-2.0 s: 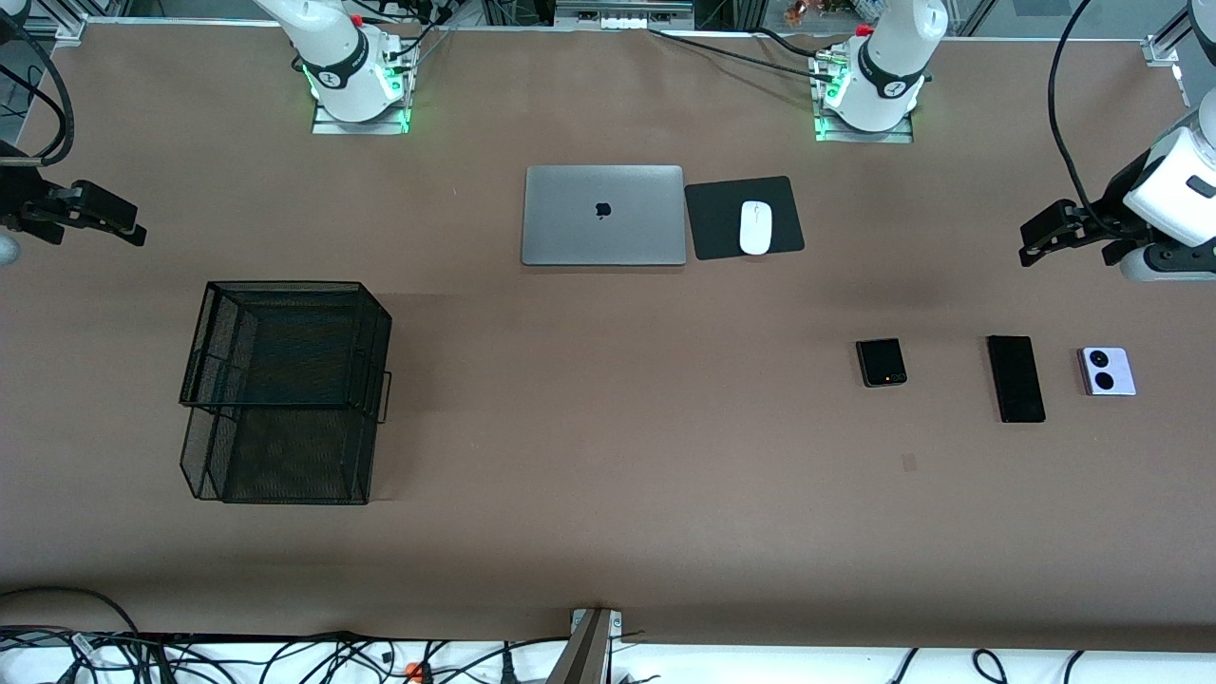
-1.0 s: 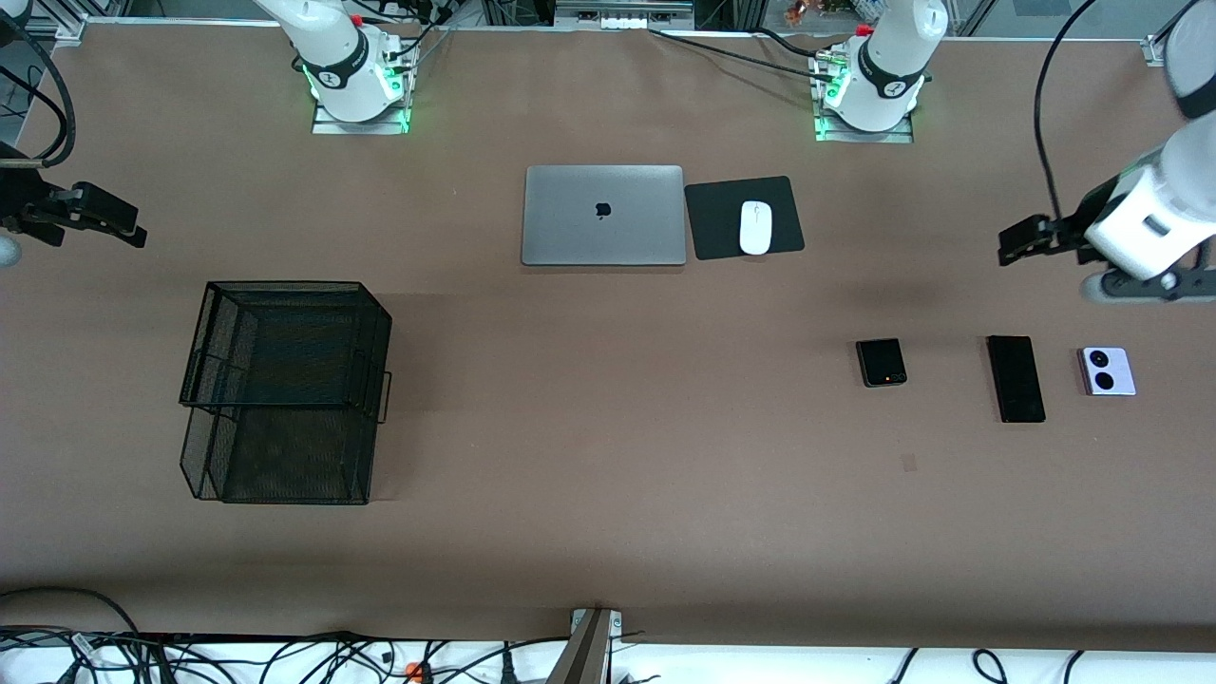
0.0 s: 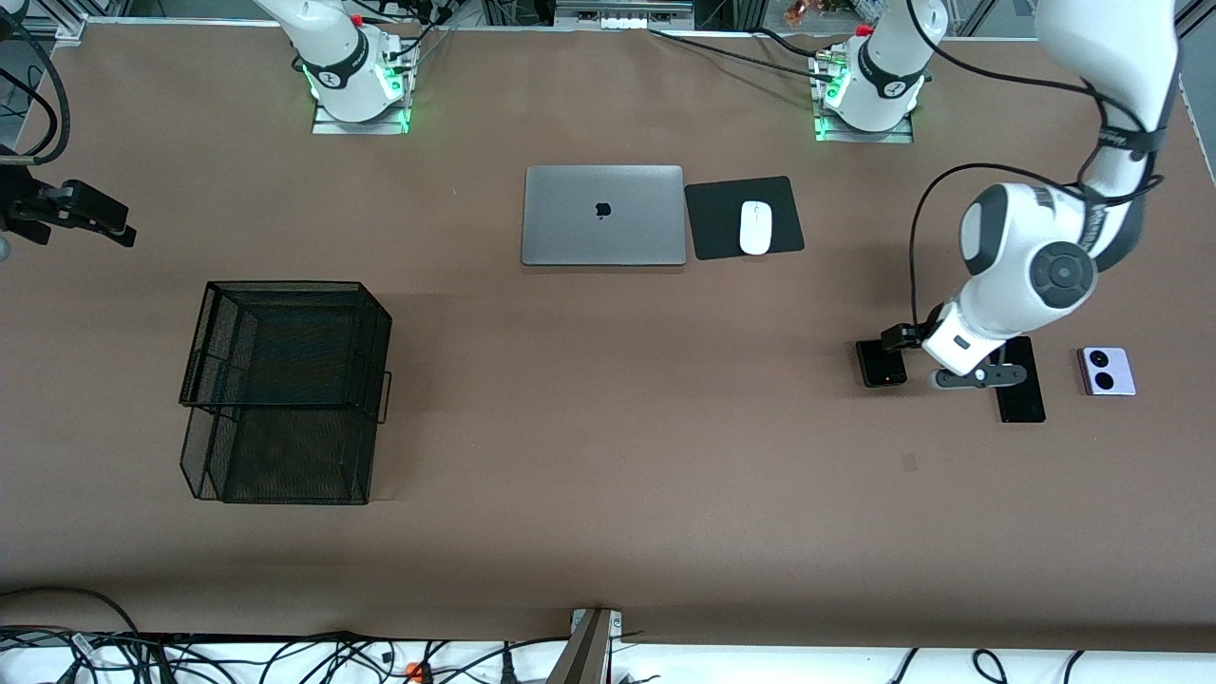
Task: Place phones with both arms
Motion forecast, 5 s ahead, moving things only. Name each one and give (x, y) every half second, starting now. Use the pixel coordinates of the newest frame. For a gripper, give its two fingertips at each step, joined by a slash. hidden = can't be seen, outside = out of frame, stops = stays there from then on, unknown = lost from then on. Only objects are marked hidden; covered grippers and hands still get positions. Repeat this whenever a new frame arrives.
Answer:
small square black flip phone: (882, 361) (882, 361) (882, 361) (882, 361) (882, 369) hidden hidden hidden (606, 352) stops
robot's left gripper: (889, 348)/(941, 344) (866, 361)/(915, 357) (860, 361)/(907, 357) (859, 360)/(898, 357) (868, 362)/(910, 359) (754, 356)/(799, 356) (619, 360)/(660, 358) (586, 348)/(626, 346) (612, 360)/(662, 354) (766, 389)/(824, 372) (909, 378)/(975, 367)
robot's right gripper: (50, 237)/(128, 240) (50, 237)/(128, 240) (50, 238)/(129, 241) (51, 238)/(129, 241) (51, 238)/(129, 241) (51, 238)/(130, 242) (52, 238)/(130, 242) (52, 239)/(130, 242) (53, 239)/(130, 242) (54, 239)/(132, 242) (143, 262)/(216, 254)

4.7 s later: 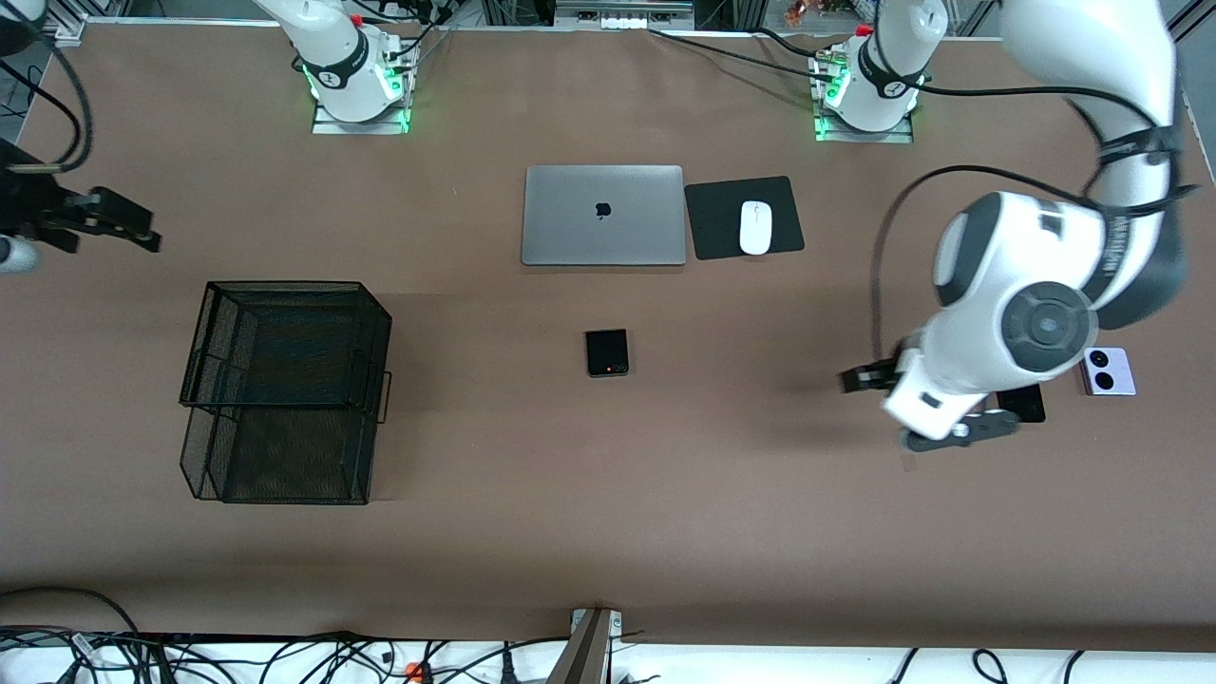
small square black flip phone: (606, 352) (606, 352) (606, 352) (606, 352) (606, 352) (606, 352) (607, 355) (607, 358) (601, 358) (482, 341) (308, 342)
long black smartphone: (1015, 378) (1015, 378) (1015, 378) (1015, 378) (1015, 378) (1016, 379) (1021, 383) (1027, 386) (1029, 390) (954, 387) (785, 366)
robot's left gripper: (855, 383)/(918, 370) (934, 365)/(1000, 355) (992, 362)/(1056, 358) (1013, 355)/(1068, 353) (993, 374)/(1043, 373) (993, 372)/(1043, 372) (986, 371)/(1031, 370) (988, 376)/(1027, 376) (1008, 378)/(1051, 381) (941, 379)/(989, 385) (745, 342)/(792, 345)
robot's right gripper: (81, 246)/(156, 246) (221, 267)/(292, 259) (431, 273)/(498, 272) (571, 272)/(631, 276) (581, 320)/(634, 320) (567, 364)/(617, 358) (581, 357)/(629, 348) (588, 359)/(628, 351) (582, 360)/(625, 355) (457, 338)/(509, 338) (260, 339)/(313, 337)

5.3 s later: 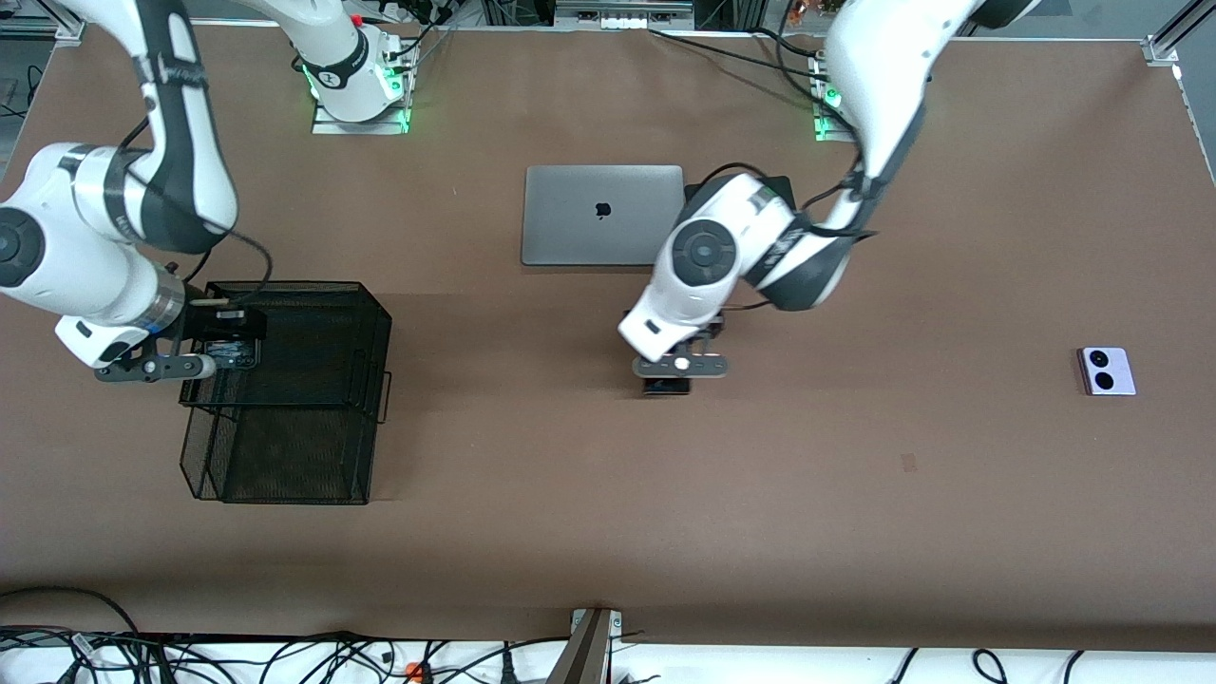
long black smartphone: (667, 350) (648, 350) (630, 350) (616, 350) stops
robot's left gripper: (648, 337)/(692, 337) (604, 344)/(644, 343) (596, 343)/(635, 342) (602, 367)/(654, 363) (781, 385)/(842, 379) (930, 380)/(994, 375) (1040, 374)/(1103, 366) (1103, 382)/(1164, 383) (1089, 384)/(1139, 388) (1083, 379)/(1131, 379) (1091, 373)/(1141, 371)
robot's right gripper: (210, 336)/(259, 334) (215, 345)/(260, 345) (193, 352)/(250, 350) (164, 339)/(228, 339) (243, 339)/(308, 338) (449, 338)/(510, 345) (589, 322)/(645, 325) (596, 339)/(648, 340) (591, 352)/(641, 350) stops

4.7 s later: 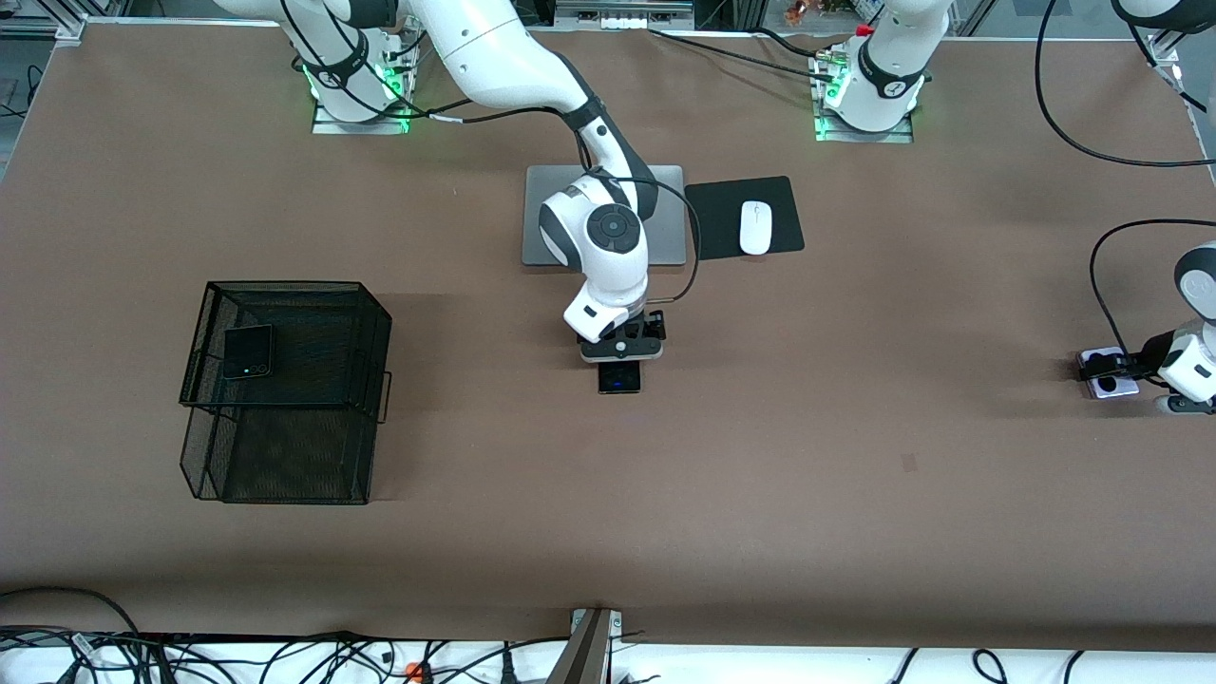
long black smartphone: (617, 350) (614, 352) (594, 347) (501, 333) (320, 331) (306, 343) (310, 346) (314, 349) stops
lavender flip phone: (1108, 372) (1108, 372) (1108, 372) (1114, 374) (1103, 380) (972, 387) hidden hidden hidden (616, 342) (616, 342)
robot's left gripper: (1084, 375)/(1133, 373) (1091, 374)/(1140, 369) (1084, 373)/(1127, 364) (1089, 374)/(1129, 366) (1084, 375)/(1135, 375) (956, 376)/(1006, 391) (767, 360)/(812, 372) (626, 349)/(669, 354) (593, 337)/(633, 337) (601, 349)/(649, 348) (706, 332)/(765, 329)
robot's right gripper: (596, 350)/(644, 349) (599, 354)/(638, 354) (584, 348)/(626, 351) (480, 328)/(530, 331) (294, 328)/(344, 325) (272, 341)/(319, 336) (285, 345)/(330, 342) (282, 348)/(337, 345) (255, 342)/(314, 339) (218, 323)/(282, 326) (260, 326)/(324, 331)

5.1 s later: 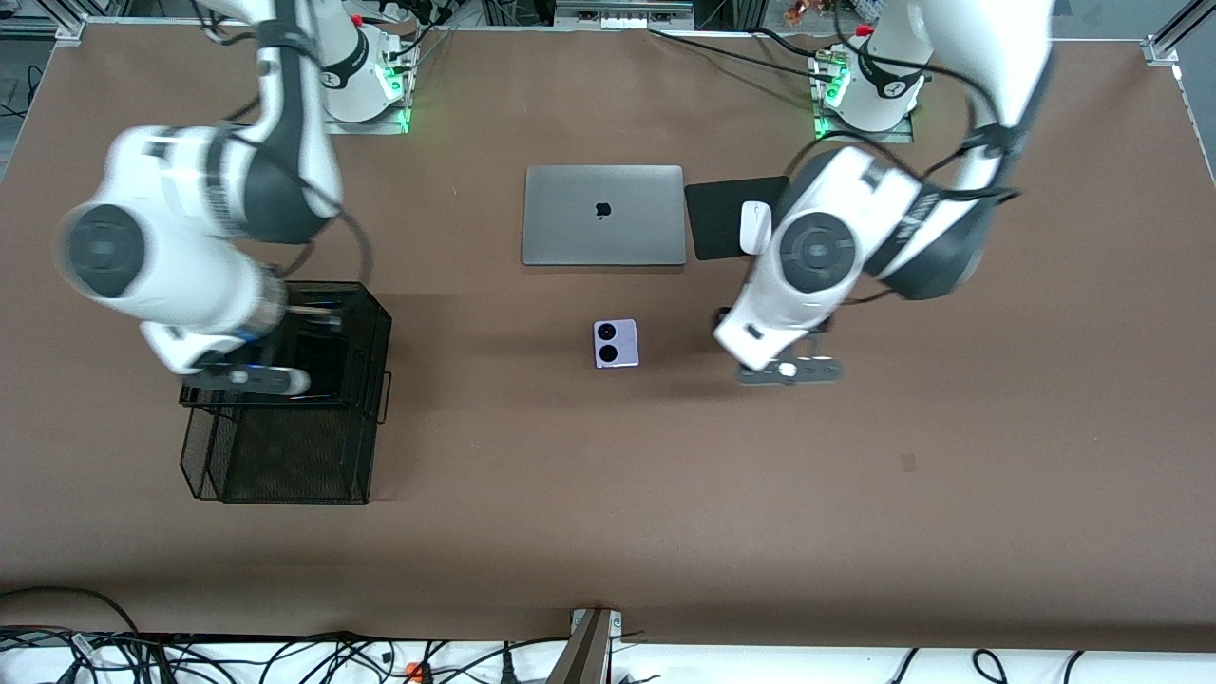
lavender flip phone: (616, 342) (616, 342) (616, 342) (616, 342) (616, 342) hidden hidden hidden (359, 327) (327, 363) (289, 405)
robot's left gripper: (737, 333)/(797, 330) (851, 318)/(922, 328) (990, 284)/(1071, 292) (1017, 261)/(1098, 265) stops
robot's right gripper: (292, 330)/(355, 336) (477, 339)/(533, 345) (568, 332)/(621, 337) (586, 341)/(637, 341) (591, 350)/(640, 347) (591, 357)/(640, 354) (597, 360)/(638, 357) (555, 329)/(604, 331) (365, 329)/(423, 333) (166, 373)/(225, 376) (203, 426)/(256, 429)

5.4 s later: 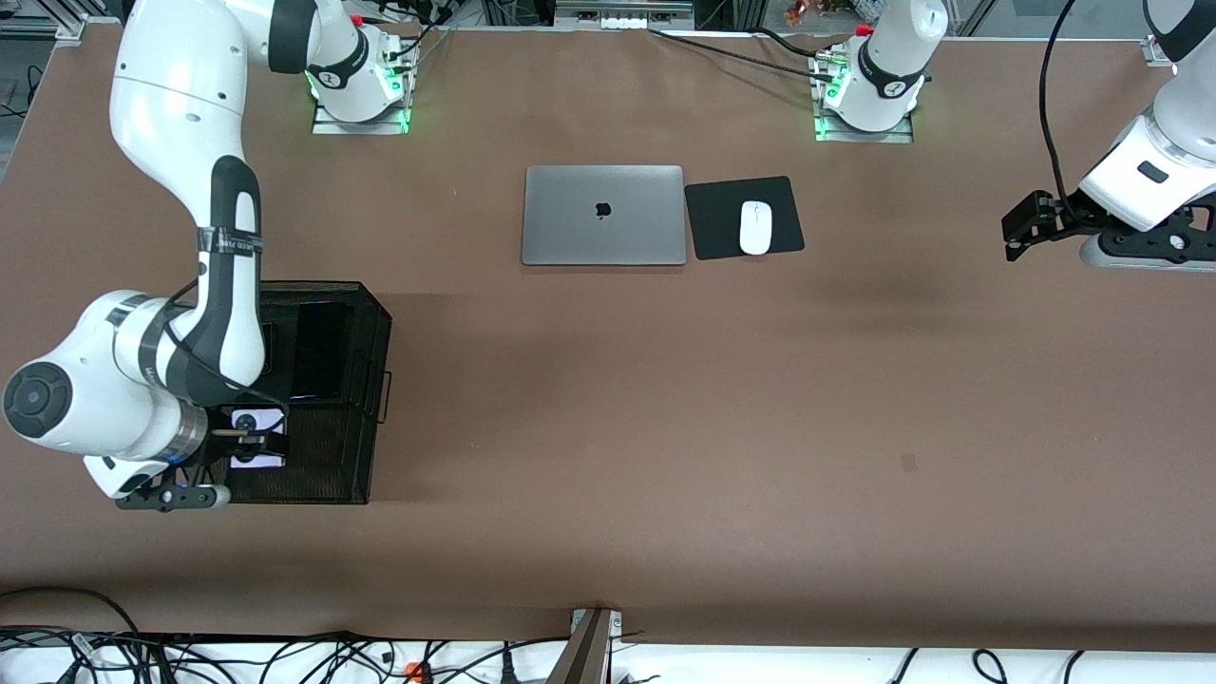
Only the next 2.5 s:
robot's right gripper: (232, 451)/(280, 451) (252, 456)/(298, 455) (223, 451)/(277, 451) (157, 395)/(220, 392) (123, 322)/(192, 322) (89, 259)/(162, 260)

